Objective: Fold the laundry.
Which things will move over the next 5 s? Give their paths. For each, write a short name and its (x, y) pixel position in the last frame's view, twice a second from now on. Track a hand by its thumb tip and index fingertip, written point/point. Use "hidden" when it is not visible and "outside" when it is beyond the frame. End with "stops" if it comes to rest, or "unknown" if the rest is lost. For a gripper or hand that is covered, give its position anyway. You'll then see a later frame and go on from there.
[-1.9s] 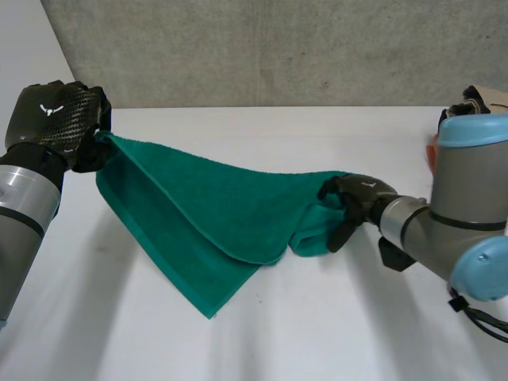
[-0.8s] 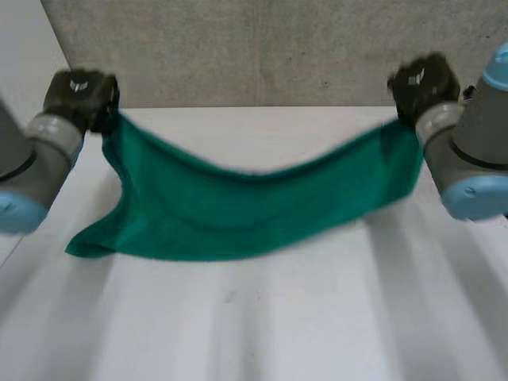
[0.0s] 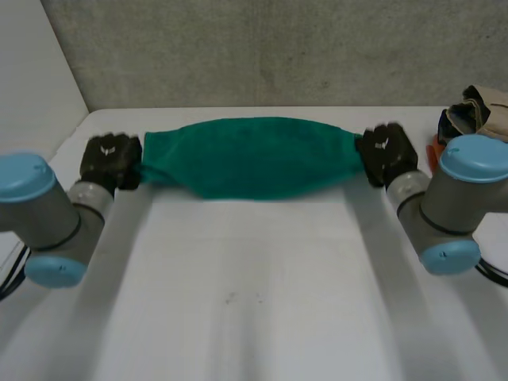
green towel: (252, 158) (259, 195) (266, 232) (271, 234) (276, 236) (268, 132) (261, 92) (273, 210) (284, 238) (284, 226) (284, 223)
left robot hand: (136, 175)/(139, 161) (127, 201)/(132, 186) (117, 228)/(125, 211) (117, 222)/(127, 205) (117, 217)/(128, 199) (108, 129)/(114, 110) (112, 111)/(116, 91) (125, 224)/(136, 203) (124, 232)/(139, 199) (151, 207)/(165, 152) (146, 231)/(164, 167)
right robot hand: (367, 168)/(360, 151) (392, 223)/(376, 196) (416, 278)/(392, 240) (427, 261)/(400, 229) (437, 243)/(407, 217) (441, 129)/(424, 109) (424, 98)/(417, 81) (418, 226)/(401, 205) (437, 235)/(416, 201) (406, 203)/(389, 147) (426, 238)/(414, 205)

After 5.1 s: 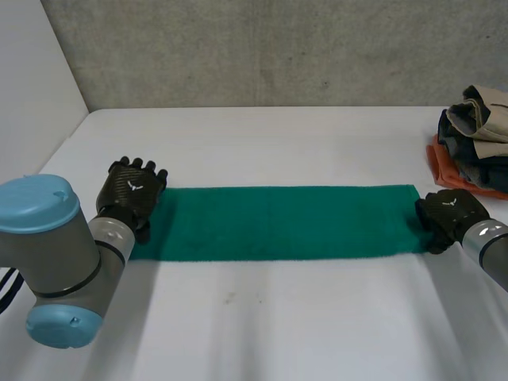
green towel: (284, 223) (349, 234) (301, 233) (271, 231) (263, 229) (247, 229) (239, 230) (237, 230) stops
left robot hand: (143, 239)/(163, 173) (136, 232)/(155, 162) (151, 223)/(169, 151) (179, 226)/(198, 152) (210, 231)/(231, 160) (218, 217)/(234, 148) (226, 210)/(251, 143) (232, 208)/(276, 142) (239, 205)/(301, 141) (247, 214)/(305, 141) (242, 210)/(302, 143)
right robot hand: (433, 248)/(421, 222) (503, 232)/(498, 222) (384, 230)/(364, 189) (331, 230)/(309, 183) (340, 229)/(328, 194) (290, 228)/(279, 172) (264, 232)/(251, 172) (253, 242)/(236, 189) (243, 251)/(221, 205) (246, 270)/(221, 210) (246, 258)/(224, 204)

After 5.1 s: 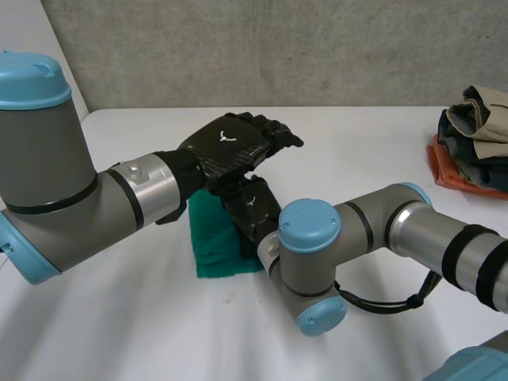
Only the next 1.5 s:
green towel: (235, 229) (274, 224) (321, 219) (321, 217)
left robot hand: (240, 208)/(301, 144) (234, 206)/(289, 126) (236, 217)/(291, 138) (237, 222)/(292, 143)
right robot hand: (246, 254)/(225, 202) (286, 218)/(270, 181) (341, 257)/(313, 195) (339, 253)/(312, 193)

